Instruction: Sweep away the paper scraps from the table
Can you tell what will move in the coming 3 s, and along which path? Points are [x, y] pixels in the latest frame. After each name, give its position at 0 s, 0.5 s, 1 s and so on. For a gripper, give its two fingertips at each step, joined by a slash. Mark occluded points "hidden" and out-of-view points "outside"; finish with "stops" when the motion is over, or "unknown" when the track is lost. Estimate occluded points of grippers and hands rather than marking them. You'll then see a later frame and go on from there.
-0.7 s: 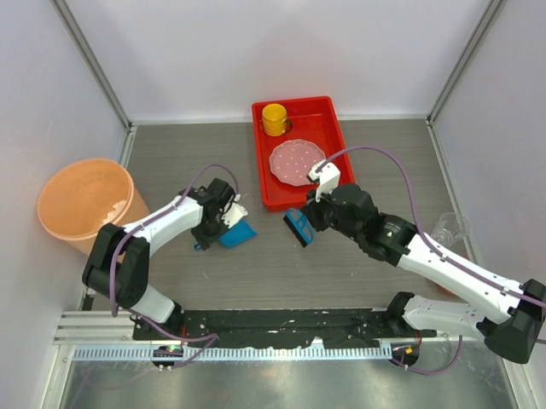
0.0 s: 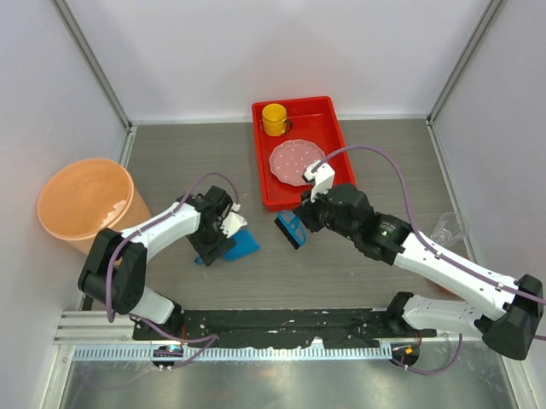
blue hand brush: [295, 228] [259, 243] [256, 252] [258, 256] stops
robot's left gripper: [198, 250]/[209, 264] [172, 212]/[199, 229] [163, 220]/[192, 233] [165, 221]/[193, 234] [170, 213]/[198, 226] [178, 202]/[207, 207] [170, 194]/[199, 193]
robot's right gripper: [295, 210]/[297, 209] [262, 230]/[263, 228] [240, 256]/[241, 243] [229, 289]/[230, 255] [339, 178]/[367, 174] [391, 191]/[416, 203] [398, 203]/[421, 215]

